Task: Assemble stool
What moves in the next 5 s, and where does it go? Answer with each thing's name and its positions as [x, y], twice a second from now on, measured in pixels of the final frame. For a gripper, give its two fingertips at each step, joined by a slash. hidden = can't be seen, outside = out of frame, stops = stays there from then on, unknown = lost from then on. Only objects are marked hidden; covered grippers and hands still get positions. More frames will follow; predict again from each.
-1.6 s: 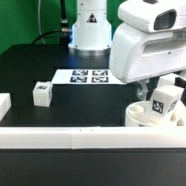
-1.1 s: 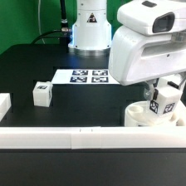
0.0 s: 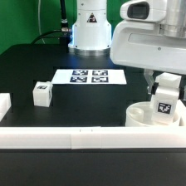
white tagged stool leg: [163, 95] [161, 94] [158, 94] stops
gripper: [158, 94]/[178, 98] [160, 93]/[178, 98] [163, 92]/[174, 98] [169, 92]/[169, 98] [170, 92]/[168, 99] [174, 75]/[180, 85] [166, 74]/outside [158, 78]/outside [155, 79]/outside [154, 81]/outside [166, 83]/[184, 79]

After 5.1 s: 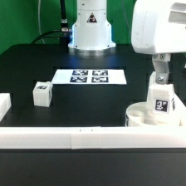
white tagged stool leg: [163, 103] [163, 103] [163, 103] [163, 103] [161, 103] [159, 103] [163, 104] [167, 104] [167, 104] [171, 105] [173, 105]
gripper: [166, 83]/outside [165, 84]/outside [169, 88]/outside [161, 95]/[180, 85] [159, 94]/[171, 89] [160, 94]/[170, 89] [158, 93]/[173, 91] [159, 90]/[179, 93] [160, 89]/[180, 95] [166, 88]/[179, 95] [170, 87]/[177, 95]

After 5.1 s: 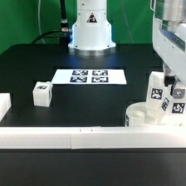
white tagged stool leg: [157, 94] [158, 92] [158, 92] [154, 93] stops
gripper: [171, 87]/[177, 95] [176, 88]/[175, 94] [180, 88]/[178, 93] [181, 88]/[177, 92] [157, 66]/[151, 72] [154, 66]/[148, 72] [115, 60]/[115, 64] [113, 61]/[113, 65] [99, 63]/[119, 70] [89, 65]/[120, 70] [51, 72]/[84, 74]

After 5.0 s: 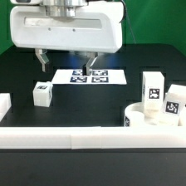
white tagged stool leg: [43, 94] [43, 94] [43, 94] [43, 94] [43, 94] [43, 94] [43, 94] [43, 94] [44, 94] [48, 91] [59, 81]
gripper: [51, 72]/[84, 74] [29, 77]/[61, 80] [19, 81]/[50, 85] [15, 85]/[46, 86] [20, 91]/[51, 90] [21, 91]/[52, 91] [24, 87]/[53, 87] [30, 91]/[59, 91] [32, 93]/[56, 93] [37, 92]/[51, 93] [56, 72]/[71, 75]

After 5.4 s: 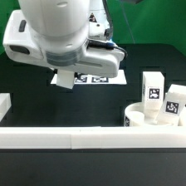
white tagged stool leg: [66, 77] [77, 74] [88, 71] [92, 75] [112, 78] [119, 79] [127, 81] [135, 82] [138, 86] [141, 90] [139, 94]
gripper: [59, 72]/[74, 75] [74, 64]/[92, 66] [80, 64]/[97, 66] [83, 65]/[102, 66] [103, 67]/[121, 69] [127, 71]/[145, 73] [128, 70]/[146, 72] [127, 69]/[145, 72] [129, 74]/[147, 77] [134, 79]/[151, 82] [132, 83]/[149, 86]

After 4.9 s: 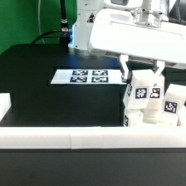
white tagged stool leg: [139, 94] [140, 96] [141, 98] stops
gripper: [132, 82]/[149, 85] [132, 86]/[149, 89] [125, 83]/[155, 87] [129, 57]/[166, 61] [120, 55]/[157, 58] [118, 56]/[155, 55] [124, 60]/[160, 57] [126, 65]/[159, 61] [128, 69]/[149, 63] [132, 77]/[137, 68] [131, 86]/[132, 75]

